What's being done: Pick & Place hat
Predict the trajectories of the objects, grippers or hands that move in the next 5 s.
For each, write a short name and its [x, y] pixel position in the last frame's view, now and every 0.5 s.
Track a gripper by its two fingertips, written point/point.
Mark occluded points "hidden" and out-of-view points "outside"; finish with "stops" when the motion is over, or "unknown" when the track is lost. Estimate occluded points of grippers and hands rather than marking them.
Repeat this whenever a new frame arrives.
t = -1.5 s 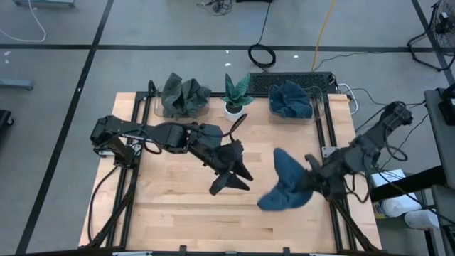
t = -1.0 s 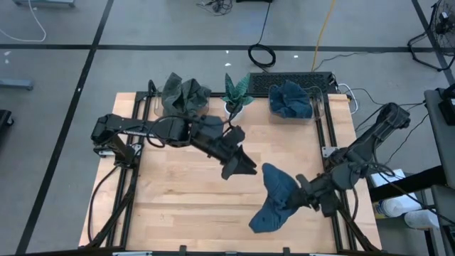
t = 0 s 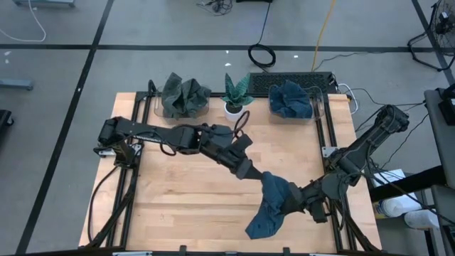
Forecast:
blue fabric hat: [270, 206] [266, 202] [261, 199] [259, 182] [257, 156] [256, 129] [255, 133] [267, 129] [298, 108] [315, 84] [323, 70]
robot's left gripper: [262, 173]/[264, 177] [259, 168]/[263, 172] [260, 172]/[263, 174] [259, 172]/[259, 173] [257, 151]/[257, 151] [254, 120]/[254, 120] [255, 119]/[255, 119] [255, 126]/[255, 128] [231, 134]/[233, 142] [229, 147]/[230, 155] [219, 163]/[219, 171]
robot's right gripper: [279, 214]/[279, 214] [274, 211]/[274, 211] [266, 206]/[266, 206] [266, 207]/[264, 205] [271, 199]/[269, 188] [273, 145]/[277, 139] [266, 131]/[273, 124] [266, 130]/[266, 130] [309, 100]/[309, 100] [320, 80]/[320, 80] [330, 70]/[330, 70]

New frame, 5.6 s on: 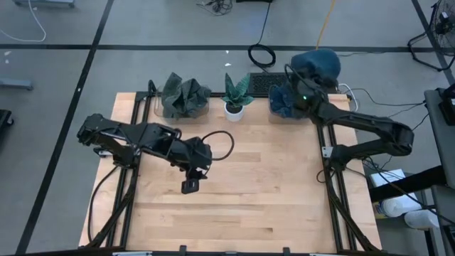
blue fabric hat: [316, 71] [312, 75] [307, 85] [304, 93] [300, 97] [299, 98] stops
robot's right gripper: [317, 68]/[317, 68] [314, 71]/[314, 71] [308, 82]/[308, 82] [308, 95]/[308, 95] [315, 87]/[315, 87] [314, 95]/[314, 95] [311, 96]/[311, 96] [307, 92]/[313, 93] [302, 98]/[302, 98] [297, 107]/[297, 107] [298, 100]/[301, 100]

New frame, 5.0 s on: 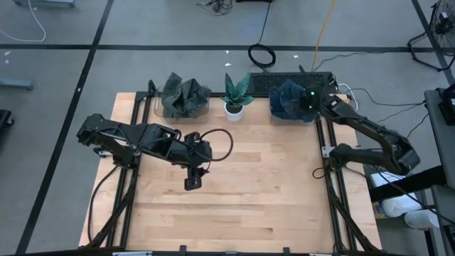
robot's left gripper: [209, 161]/[209, 171] [210, 136]/[212, 154] [194, 130]/[197, 150] [183, 139]/[184, 158] [179, 145]/[178, 162] [180, 147]/[179, 164] [179, 149]/[178, 165] [175, 147]/[174, 164] [175, 141]/[177, 157] stops
robot's right gripper: [298, 100]/[301, 100] [283, 100]/[286, 98] [279, 138]/[277, 133] [274, 154]/[273, 149] [277, 160]/[277, 154] [278, 159]/[278, 154] [279, 157]/[279, 151] [284, 154]/[284, 149] [284, 156]/[284, 151] [283, 156]/[283, 151] [284, 153]/[284, 147]

